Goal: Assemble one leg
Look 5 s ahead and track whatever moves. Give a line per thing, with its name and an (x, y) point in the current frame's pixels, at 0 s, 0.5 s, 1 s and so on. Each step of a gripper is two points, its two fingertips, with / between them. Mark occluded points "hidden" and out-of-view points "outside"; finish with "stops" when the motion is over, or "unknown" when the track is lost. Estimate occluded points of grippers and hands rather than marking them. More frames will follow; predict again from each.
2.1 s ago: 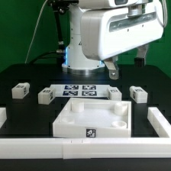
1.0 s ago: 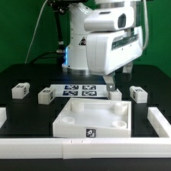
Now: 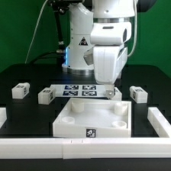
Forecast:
white square tabletop: (95, 118) (95, 118) (95, 118) (94, 118) (92, 120) (94, 120) (105, 122) (116, 123) (120, 124) stops
gripper: (111, 95)/(116, 86) (105, 103)/(107, 92) (97, 113)/(100, 101) (95, 112)/(98, 104) (97, 108)/(97, 107) (97, 108)/(97, 107) (113, 113)/(113, 112) (115, 117)/(114, 111) (116, 120)/(113, 108) (117, 102)/(118, 93) (115, 97)/(122, 89)

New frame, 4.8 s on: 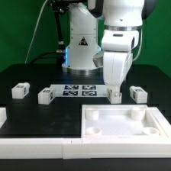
white table leg with tags: (139, 94) (139, 94) (139, 94) (139, 94) (139, 94) (139, 94) (140, 94) (141, 92) (143, 86) (144, 80) (146, 77)
gripper: (116, 97)/(120, 88) (111, 96)/(129, 90) (130, 94)/(151, 90) (129, 91)/(150, 88) (127, 90)/(148, 88) (129, 94)/(149, 92) (132, 94)/(146, 93) (134, 94)/(143, 93) (136, 75)/(145, 74) (139, 81)/(149, 80) (141, 79)/(151, 78)

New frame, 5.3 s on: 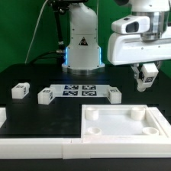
white table leg with tags: (147, 77) (148, 76) (142, 78) (145, 88) (151, 96) (152, 102) (152, 108) (154, 110) (154, 110) (154, 111) (151, 113)
gripper: (141, 78)/(151, 77) (140, 77)/(151, 76) (135, 80)/(146, 78) (136, 88)/(149, 86) (142, 98)/(155, 96) (141, 102)/(154, 100) (142, 109)/(155, 107) (144, 111)/(157, 109) (146, 110)/(159, 108) (144, 114)/(157, 112) (144, 115)/(156, 113)

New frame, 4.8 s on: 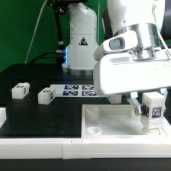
gripper: (144, 115)/(156, 113) (137, 116)/(163, 112) (135, 116)/(164, 112) (132, 100)/(162, 96) (134, 102)/(163, 97) (139, 103)/(168, 94) (136, 107)/(167, 99) (142, 107)/(166, 101) (147, 106)/(161, 103) (142, 105)/(158, 105) (144, 103)/(155, 107)

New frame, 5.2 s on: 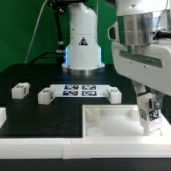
white table leg with tags: (150, 114) (150, 114) (150, 114) (150, 114) (151, 114) (152, 114) (152, 114) (153, 114) stops
gripper: (144, 103)/(154, 107) (142, 101)/(157, 109) (131, 105)/(165, 107) (135, 108)/(168, 104) (143, 107)/(158, 105) (144, 106)/(159, 107) (146, 105)/(155, 109) (145, 102)/(161, 112) (140, 105)/outside (139, 108)/outside (143, 108)/(166, 106)

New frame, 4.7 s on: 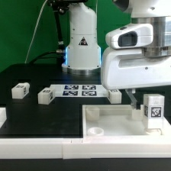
gripper: (138, 108)/(169, 106) (147, 108)/(162, 107) (144, 107)/(158, 109) (147, 107)/(156, 111) (145, 105)/(168, 112) (141, 107)/outside (141, 110)/outside (148, 109)/(162, 107) (146, 108)/(160, 111) (148, 107)/(160, 113) (142, 105)/outside

